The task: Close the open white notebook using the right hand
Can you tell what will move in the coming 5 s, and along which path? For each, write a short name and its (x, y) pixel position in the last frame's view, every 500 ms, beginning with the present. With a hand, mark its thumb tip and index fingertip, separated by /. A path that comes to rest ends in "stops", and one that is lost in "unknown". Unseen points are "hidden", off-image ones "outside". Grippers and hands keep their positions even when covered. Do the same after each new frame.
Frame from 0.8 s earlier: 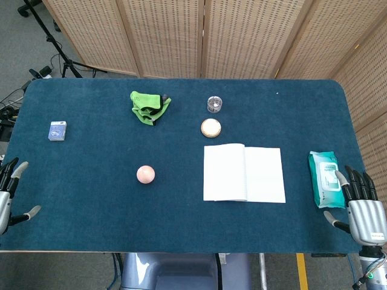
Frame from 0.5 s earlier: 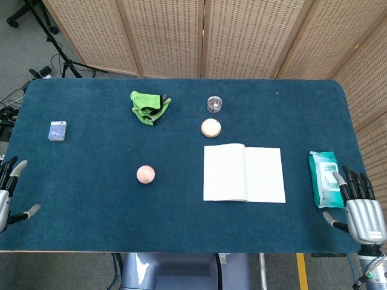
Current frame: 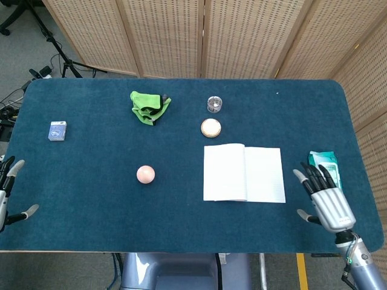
white notebook: (244, 173) (244, 173) (244, 173) (244, 173) (244, 173) (244, 173) (244, 173) (244, 172) (244, 172) (245, 170) (244, 166)
right robot hand: (298, 210)/(294, 170) (264, 211)/(250, 176) (237, 211)/(216, 180) (232, 205)/(211, 178) (231, 202)/(211, 175) (229, 200)/(211, 174) (229, 198)/(211, 173) (229, 196)/(212, 171) (230, 193)/(213, 169) (232, 192)/(215, 168) (234, 189)/(216, 166)

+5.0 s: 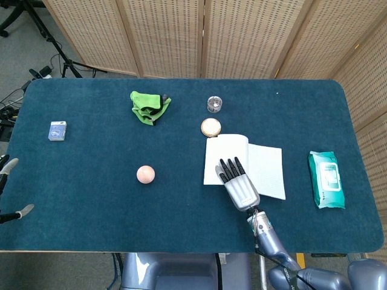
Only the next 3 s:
white notebook: (244, 166) (249, 164) (256, 161) (270, 160) (275, 161) stops
right robot hand: (234, 189)/(216, 166) (238, 187)/(225, 163) (247, 185)/(240, 161) (264, 180)/(265, 163) (285, 168)/(298, 144) (301, 172)/(319, 139) (305, 192)/(320, 152)

